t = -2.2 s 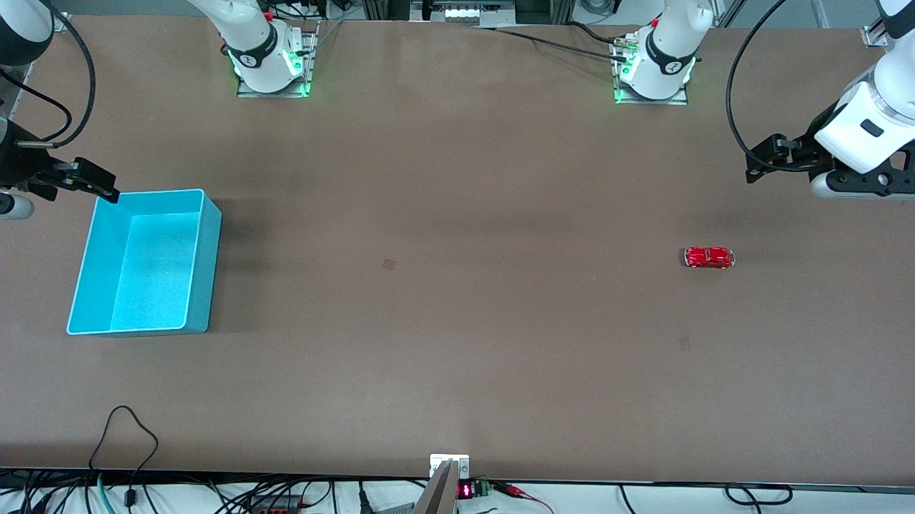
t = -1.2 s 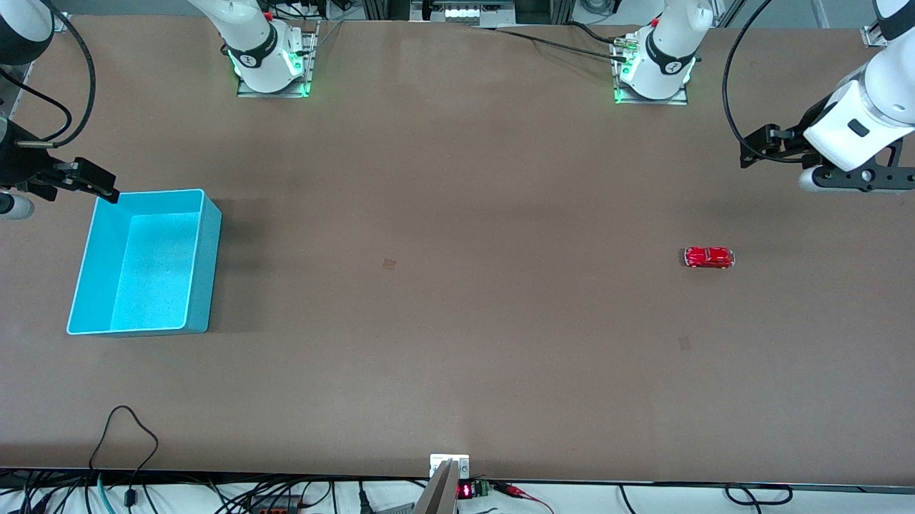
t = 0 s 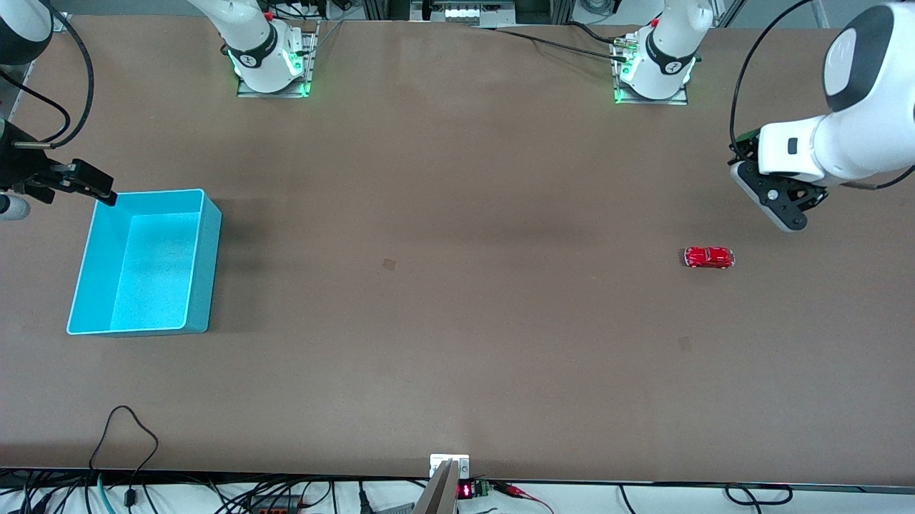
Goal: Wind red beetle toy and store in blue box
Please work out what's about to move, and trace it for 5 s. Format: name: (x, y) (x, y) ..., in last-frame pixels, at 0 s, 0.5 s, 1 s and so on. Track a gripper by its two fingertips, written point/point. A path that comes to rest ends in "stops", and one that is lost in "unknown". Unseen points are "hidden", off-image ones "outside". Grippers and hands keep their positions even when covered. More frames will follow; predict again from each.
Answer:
red beetle toy car: (709, 257) (709, 257) (709, 257) (709, 257) (709, 257) (709, 257) (715, 257) (739, 255) (756, 255) (773, 254) (689, 247)
robot's left gripper: (734, 163)/(769, 198) (734, 209)/(749, 250) (733, 233)/(738, 270) (717, 236)/(721, 271) (711, 244)/(713, 266) (709, 248)/(710, 263) (711, 247)/(712, 263) (745, 246)/(747, 261) (772, 245)/(773, 260) (777, 245)/(778, 260) (783, 233)/(783, 267)

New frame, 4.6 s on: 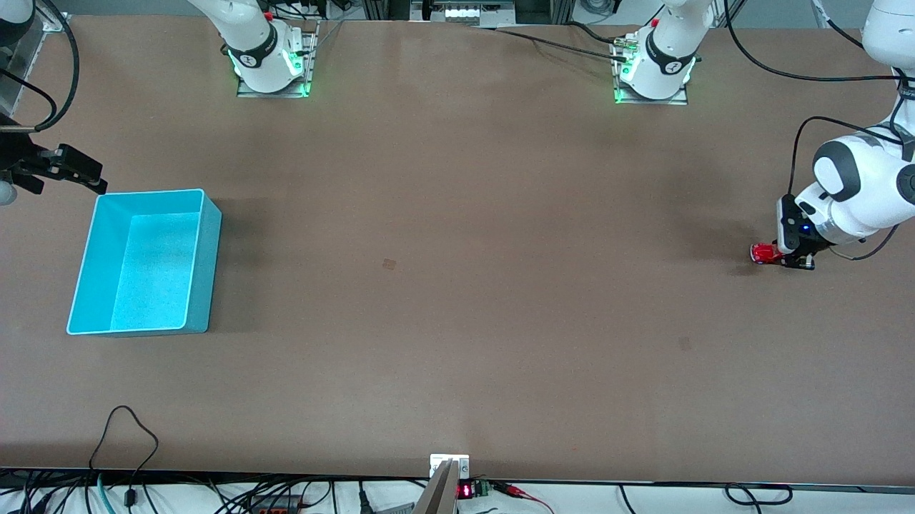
red beetle toy car: (775, 254) (675, 246) (555, 236) (368, 220) (264, 212) (243, 210) stops
robot's left gripper: (777, 244)/(778, 260) (786, 233)/(786, 269) (792, 225)/(793, 262) (807, 204)/(814, 243) (810, 199)/(821, 238) (812, 199)/(823, 238) (815, 181)/(838, 220) (793, 165)/(832, 197) (755, 164)/(806, 183) (725, 165)/(781, 170) (724, 176)/(780, 180)
robot's right gripper: (45, 189)/(102, 189) (45, 189)/(102, 189) (45, 189)/(102, 189) (45, 189)/(103, 189) (45, 189)/(103, 189) (49, 190)/(107, 190) (69, 198)/(126, 195) (128, 207)/(182, 199) (176, 228)/(224, 210) (188, 227)/(219, 197) (215, 223)/(233, 189)

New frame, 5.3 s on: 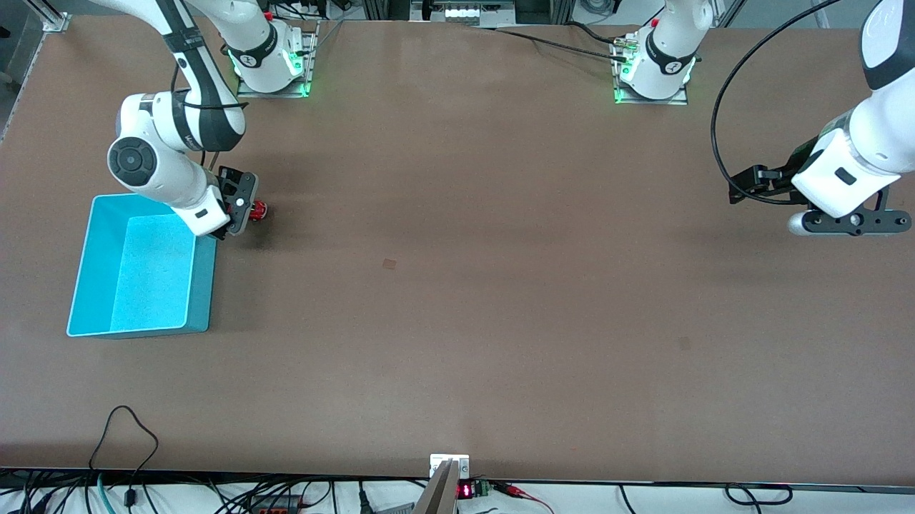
red beetle toy car: (243, 210) (243, 210) (243, 210) (243, 210) (243, 210) (243, 210) (246, 214) (227, 233) (179, 250) (146, 251) (146, 261)
robot's left gripper: (734, 197)/(789, 197) (760, 198)/(811, 194) (748, 191)/(800, 189) stops
robot's right gripper: (231, 229)/(242, 193) (232, 230)/(237, 194) (239, 223)/(241, 188) (239, 225)/(241, 191) (240, 224)/(242, 191) (241, 217)/(242, 201) (244, 222)/(245, 205) (219, 241)/(230, 225) (169, 256)/(188, 243) (135, 251)/(155, 248) (137, 262)/(154, 261)

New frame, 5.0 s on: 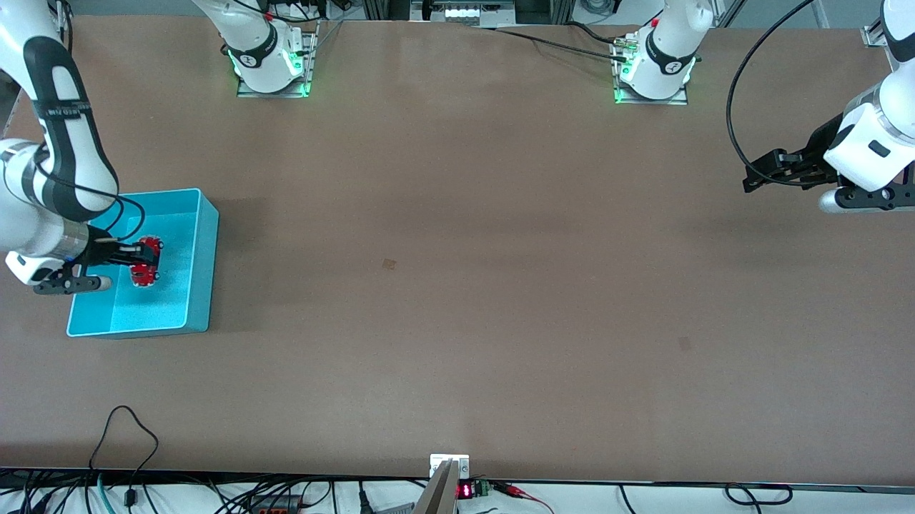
red beetle toy car: (146, 261) (164, 268) stops
robot's right gripper: (137, 263)/(155, 261) (157, 272)/(174, 271) (155, 276)/(175, 276) (113, 275)/(151, 274) (78, 260)/(122, 259) (52, 214)/(103, 217) (21, 190)/(73, 198) (28, 183)/(82, 191) (35, 185)/(90, 191) (29, 200)/(83, 207) (25, 192)/(80, 198)

